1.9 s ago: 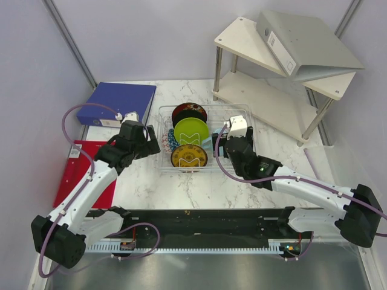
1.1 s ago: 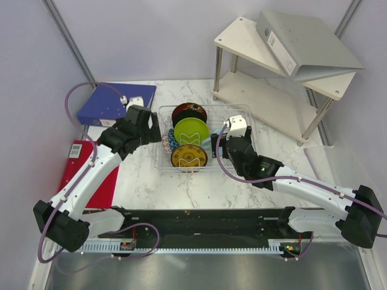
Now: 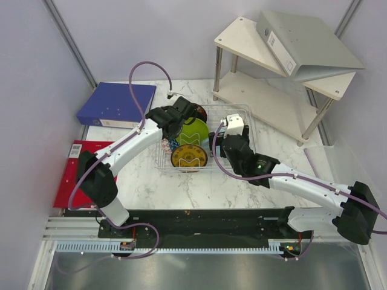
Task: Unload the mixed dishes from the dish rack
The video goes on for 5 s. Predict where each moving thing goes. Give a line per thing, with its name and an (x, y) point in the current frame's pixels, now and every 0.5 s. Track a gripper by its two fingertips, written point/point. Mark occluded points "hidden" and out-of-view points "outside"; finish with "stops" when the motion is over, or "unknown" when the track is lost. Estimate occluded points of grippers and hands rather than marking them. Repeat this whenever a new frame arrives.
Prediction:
blue patterned bowl: (171, 143) (171, 143) (170, 144) (169, 145) (169, 144) hidden (183, 130) (191, 139) (195, 141) (197, 141) (246, 126)
robot's left gripper: (161, 131)/(168, 132) (163, 142)/(170, 143) (162, 143)/(162, 143) (160, 142)/(160, 142) (158, 141)/(158, 141) (161, 131)/(161, 131) (161, 128)/(161, 128) (180, 138)/(180, 138) (181, 139)/(181, 139) (185, 140)/(185, 140) (158, 128)/(182, 130)
robot's right gripper: (211, 141)/(233, 136) (209, 142)/(231, 137) (209, 142)/(231, 137) (209, 143)/(231, 138) (210, 143)/(231, 138) (211, 142)/(233, 138) (214, 133)/(237, 129) (201, 128)/(223, 122) (205, 139)/(220, 135) (210, 136)/(210, 136) (256, 127)/(256, 127)

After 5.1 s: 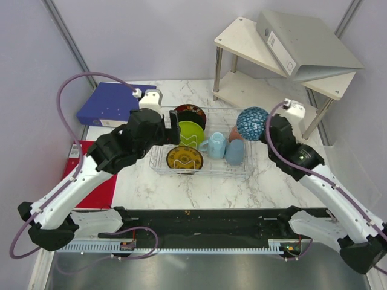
blue patterned bowl: (253, 124) (280, 141) (276, 148) (274, 145) (275, 145) (275, 145) (275, 145) (276, 144) (276, 144) hidden hidden
blue tumbler cup: (235, 152) (235, 152) (235, 152) (235, 152) (235, 152) (235, 152) (235, 152) (235, 152) (234, 149) (218, 135) (203, 134)
robot's left gripper: (155, 128)/(179, 129) (152, 135)/(176, 136) (154, 143)/(177, 145) (156, 145)/(178, 146) (157, 145)/(179, 147) (159, 147)/(182, 148) (159, 150)/(181, 151) (160, 151)/(182, 153) (160, 150)/(182, 152) (163, 149)/(182, 149) (183, 146)/(195, 154)
robot's right gripper: (267, 128)/(267, 128) (290, 153)/(290, 153) (283, 164)/(283, 164) (277, 154)/(283, 163) (277, 144)/(288, 158) (240, 130)/(257, 133) (226, 145)/(244, 141) (229, 150)/(244, 147) (230, 147)/(245, 144) (220, 130)/(233, 128) (206, 134)/(213, 132)

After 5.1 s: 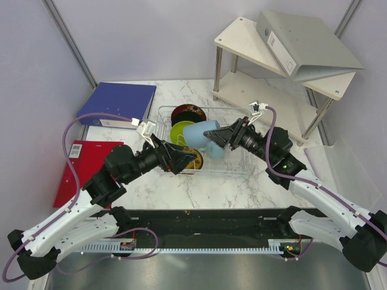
blue tumbler cup: (201, 134) (193, 138) (181, 136) (131, 119) (131, 132) (133, 136) (134, 137) (134, 137) (134, 137) hidden hidden
robot's left gripper: (184, 147)/(196, 154) (188, 148)/(192, 150) (182, 139)/(182, 139) (132, 111)/(132, 111) (138, 123)/(138, 123) (140, 129)/(140, 129) (141, 130)/(142, 129) (128, 126)/(145, 119) (124, 116)/(143, 107) (146, 141)/(164, 138) (147, 144)/(165, 141)
robot's right gripper: (206, 133)/(212, 131) (197, 141)/(200, 137) (199, 140)/(211, 137) (222, 136)/(241, 139) (224, 139)/(244, 140) (225, 141)/(245, 141) (226, 142)/(246, 142) (226, 143)/(246, 143) (219, 143)/(239, 141) (207, 139)/(227, 136) (207, 145)/(226, 142)

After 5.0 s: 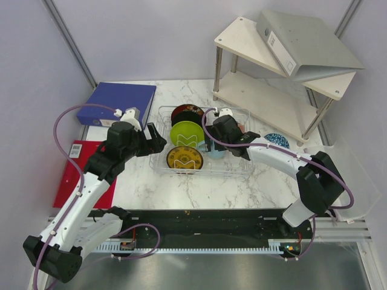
light blue mug: (215, 146) (215, 146) (218, 149) (217, 149) (217, 135) (210, 133) (201, 137) (197, 137) (154, 129) (131, 146) (136, 154)
robot's left gripper: (147, 144)/(165, 141) (148, 144)/(166, 142) (149, 144)/(166, 142) (156, 141)/(172, 139) (176, 141)/(184, 142) (185, 140)/(191, 141) (194, 142)/(199, 144) (194, 141)/(194, 141) (161, 134)/(161, 134) (135, 147)/(135, 147) (145, 155)/(145, 155)
robot's right gripper: (207, 145)/(226, 142) (209, 145)/(225, 141) (212, 145)/(229, 141) (214, 144)/(229, 143) (223, 130)/(227, 134) (215, 131)/(215, 134) (204, 137)/(204, 139) (202, 137)/(204, 139) (216, 128)/(231, 129) (221, 136)/(239, 136) (221, 138)/(240, 138)

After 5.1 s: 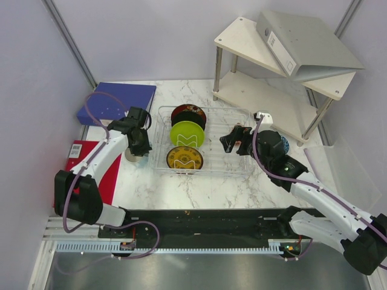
robot's left gripper: (146, 155)/(146, 155) (147, 154)/(147, 154) (141, 157)/(141, 156) (134, 158)/(146, 155) (122, 143)/(140, 136) (138, 143)/(155, 139) (140, 146)/(157, 143) (143, 147)/(159, 145) stops
robot's right gripper: (221, 138)/(239, 138) (220, 139)/(239, 139) (219, 140)/(238, 140) (219, 140)/(237, 140) (225, 136)/(245, 138) (226, 132)/(246, 133) (226, 131)/(246, 131) (231, 129)/(243, 130) (227, 131)/(244, 133) (228, 126)/(246, 128) (232, 128)/(245, 129)

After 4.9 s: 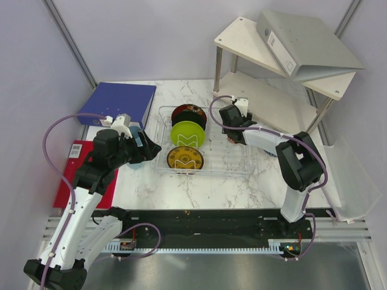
pink mug: (235, 135) (235, 137) (229, 133) (209, 136) (196, 132) (192, 134) (190, 133) (182, 134) (161, 141) hidden (143, 183)
robot's left gripper: (144, 150)/(160, 147) (144, 150)/(160, 147) (145, 149)/(161, 146) (158, 148)/(170, 146) (182, 146)/(190, 147) (185, 141)/(194, 142) (194, 143)/(195, 143) (188, 142)/(188, 142) (156, 154)/(156, 154) (141, 177)/(141, 177) (152, 183)/(152, 183)
robot's right gripper: (231, 128)/(245, 129) (232, 129)/(245, 131) (229, 120)/(243, 122) (207, 127)/(213, 130) (194, 126)/(194, 128) (191, 127)/(192, 128) (188, 130)/(189, 131) (185, 129)/(195, 130) (215, 131)/(234, 132) (218, 141)/(238, 141) (218, 146)/(237, 145)

